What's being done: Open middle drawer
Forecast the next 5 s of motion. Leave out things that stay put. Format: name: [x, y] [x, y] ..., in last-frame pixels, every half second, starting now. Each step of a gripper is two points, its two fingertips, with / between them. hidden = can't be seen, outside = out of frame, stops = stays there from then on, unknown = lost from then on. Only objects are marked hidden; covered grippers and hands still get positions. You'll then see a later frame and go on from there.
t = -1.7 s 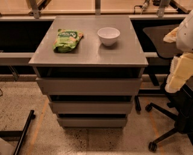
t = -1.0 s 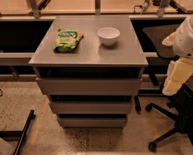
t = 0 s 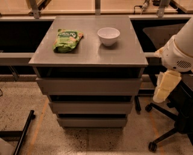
robot gripper: [158, 101]/[155, 54] [149, 111]/[146, 66] [141, 118]/[139, 74] [135, 122]/[133, 81] [128, 127]/[127, 87] [125, 131]/[125, 94] [123, 131]/[124, 98] [122, 131]/[123, 101] [120, 132]/[121, 102] [117, 131]/[118, 103] [116, 128]/[118, 101]

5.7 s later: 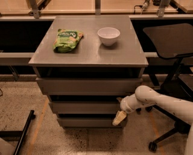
grey drawer: [91, 98] [91, 98] [91, 98] [91, 100] [90, 103] [90, 105] [91, 106] [90, 109] [90, 113] [90, 116] [90, 117]
robot gripper: [114, 124]/[117, 98] [114, 122]/[117, 98] [111, 121]/[116, 98] [112, 115]/[114, 102] [112, 115]/[113, 106] [112, 117]/[113, 109] [112, 117]/[112, 110] [112, 128]/[115, 115] [112, 139]/[117, 119] [112, 142]/[118, 122] [112, 143]/[117, 123]

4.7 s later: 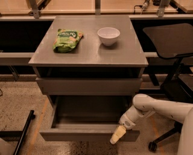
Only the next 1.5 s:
robot gripper: [112, 142]/[118, 123] [112, 144]/[118, 124] [113, 147]/[120, 127] [114, 147]/[120, 126]

